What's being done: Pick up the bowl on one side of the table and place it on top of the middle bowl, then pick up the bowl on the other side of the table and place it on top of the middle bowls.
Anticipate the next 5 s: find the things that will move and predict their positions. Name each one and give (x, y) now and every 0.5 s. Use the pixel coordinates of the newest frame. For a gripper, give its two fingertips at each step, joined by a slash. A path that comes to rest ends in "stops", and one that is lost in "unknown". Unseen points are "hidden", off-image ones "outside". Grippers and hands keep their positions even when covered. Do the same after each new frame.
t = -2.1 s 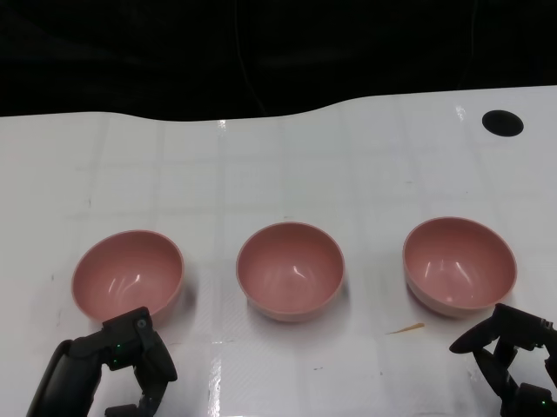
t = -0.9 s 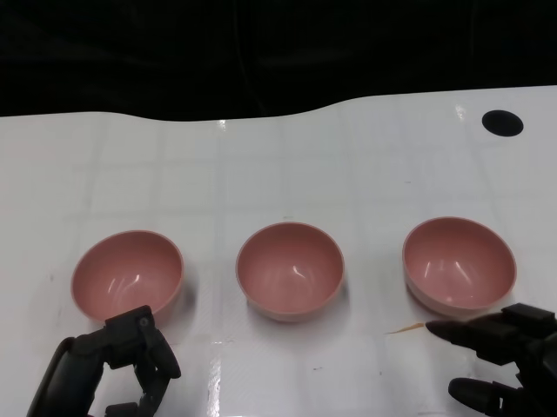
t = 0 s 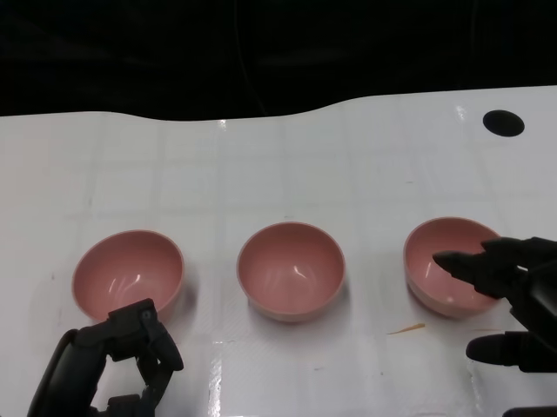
pink bowl: (459, 267) (459, 267) (459, 267) (463, 266) (471, 264) (467, 265) (458, 260) (441, 243) (392, 223) (320, 216) (279, 237)
left gripper: (158, 350)/(181, 368) (159, 351)/(183, 370) (159, 351)/(183, 369) (159, 351)/(184, 369) (159, 351)/(184, 369) (160, 351)/(185, 370) (160, 351)/(186, 370) (161, 350)/(187, 369) (163, 349)/(188, 367) (164, 348)/(190, 367) (167, 350)/(193, 369)
right gripper: (466, 350)/(433, 257) (455, 362)/(421, 276) (450, 361)/(418, 279) (449, 348)/(423, 275) (449, 339)/(435, 276) (444, 328)/(438, 279) (438, 314)/(439, 276) (430, 301)/(432, 267) (397, 289)/(391, 258) (335, 286)/(325, 258) (299, 306)/(286, 279)

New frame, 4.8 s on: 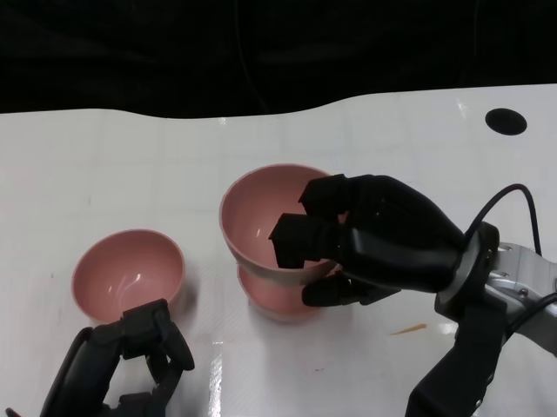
pink bowl: (283, 224) (273, 255) (282, 259) (296, 259) (305, 257) (310, 263) (306, 265) (300, 261) (297, 263) (298, 262) (291, 259)
left gripper: (165, 349)/(191, 368) (169, 351)/(195, 370) (170, 351)/(197, 370) (170, 350)/(197, 368) (170, 349)/(197, 367) (173, 349)/(200, 367) (174, 349)/(201, 367) (176, 350)/(203, 369) (177, 350)/(204, 368) (179, 350)/(207, 367) (180, 350)/(211, 366)
right gripper: (302, 296)/(290, 268) (293, 321)/(280, 294) (301, 323)/(288, 295) (313, 320)/(301, 292) (321, 317)/(309, 290) (325, 323)/(313, 296) (322, 325)/(309, 299) (315, 321)/(301, 296) (313, 323)/(298, 298) (315, 321)/(300, 298) (311, 324)/(271, 279)

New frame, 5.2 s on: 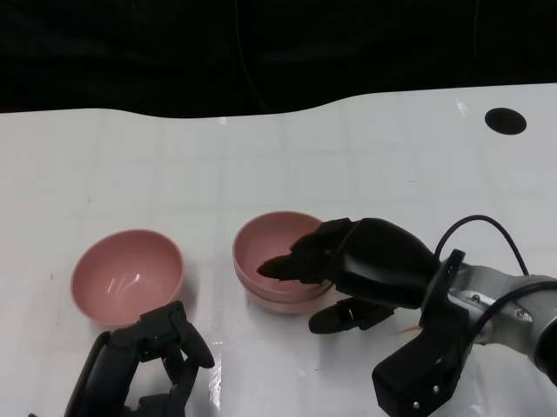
left gripper: (180, 350)/(212, 366) (180, 349)/(213, 365) (177, 347)/(208, 362) (165, 344)/(197, 358) (151, 344)/(181, 340) (143, 353)/(163, 306) (134, 361)/(145, 272) (129, 355)/(149, 265) (145, 361)/(165, 276) (160, 358)/(178, 284) (156, 345)/(174, 286)
right gripper: (309, 325)/(258, 271) (316, 329)/(262, 257) (361, 317)/(313, 234) (421, 318)/(389, 234) (461, 320)/(443, 256) (479, 332)/(459, 304) (498, 344)/(475, 353) (483, 354)/(460, 368) (469, 364)/(445, 382) (463, 367)/(439, 387) (461, 367)/(437, 390)

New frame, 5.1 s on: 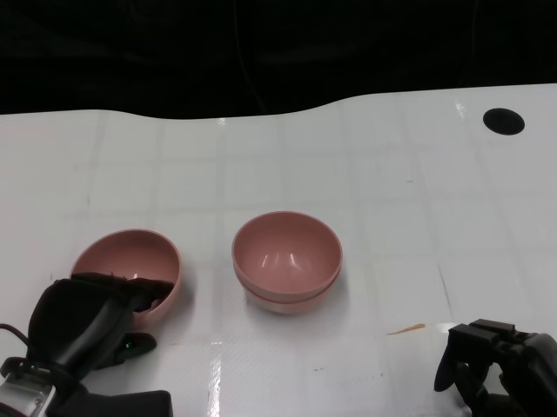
pink bowl: (125, 279) (127, 275) (129, 272) (130, 255) (133, 221) (162, 190) (231, 172) (287, 181) (301, 198) (299, 209) (291, 221)
left gripper: (156, 342)/(173, 287) (155, 335)/(167, 290) (155, 327)/(160, 292) (155, 308)/(152, 273) (156, 277)/(154, 240) (176, 249)/(179, 212) (233, 233)/(243, 199) (279, 246)/(294, 212) (291, 261)/(308, 228) (290, 269)/(307, 237) (284, 279)/(301, 247)
right gripper: (460, 367)/(437, 390) (461, 367)/(437, 389) (461, 367)/(438, 388) (462, 366)/(440, 387) (461, 365)/(437, 388) (460, 362)/(435, 385) (458, 360)/(434, 382) (452, 360)/(428, 382) (447, 361)/(422, 383) (444, 363)/(420, 386) (444, 366)/(419, 389)

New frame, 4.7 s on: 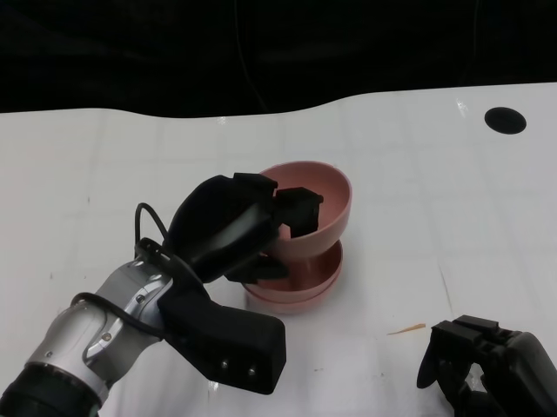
pink bowl: (287, 257) (287, 257) (278, 259) (272, 260) (270, 260) (269, 259) (270, 256) (272, 252) (287, 250) stops
pink bowl: (295, 211) (289, 228) (276, 234) (268, 237) (264, 238) (264, 237) (265, 234) (266, 229) (278, 226) (283, 225) (286, 230)
pink bowl: (288, 267) (288, 267) (280, 268) (274, 268) (272, 267) (272, 266) (273, 263) (274, 259) (288, 257) stops
left gripper: (288, 271)/(304, 239) (281, 284)/(298, 252) (270, 292)/(289, 264) (263, 298)/(282, 272) (262, 299)/(279, 274) (262, 299)/(279, 275) (262, 295)/(279, 273) (263, 289)/(278, 267) (271, 283)/(286, 260) (272, 281)/(289, 255) (272, 284)/(293, 259)

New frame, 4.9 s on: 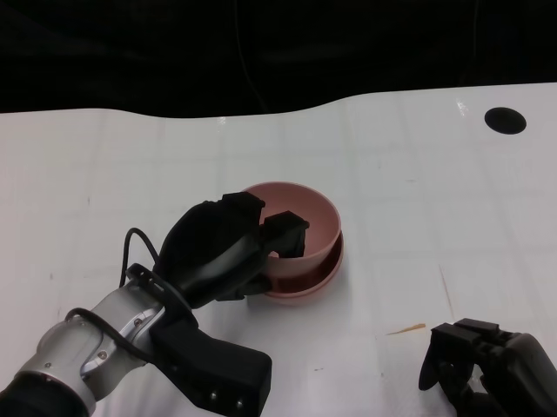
left gripper: (272, 284)/(292, 259) (275, 284)/(299, 259) (278, 288)/(326, 243) (291, 306)/(328, 234) (295, 321)/(327, 232) (299, 321)/(326, 229) (272, 301)/(300, 235) (211, 314)/(244, 288) (168, 325)/(182, 365) (154, 345)/(161, 400) (150, 348)/(155, 400)
right gripper: (444, 366)/(421, 388) (444, 367)/(421, 390) (444, 365)/(421, 388) (443, 367)/(420, 391) (442, 368)/(420, 392) (443, 368)/(421, 392) (444, 367)/(421, 392) (445, 369)/(423, 392) (449, 367)/(427, 389) (459, 355)/(437, 369) (461, 354)/(446, 350)

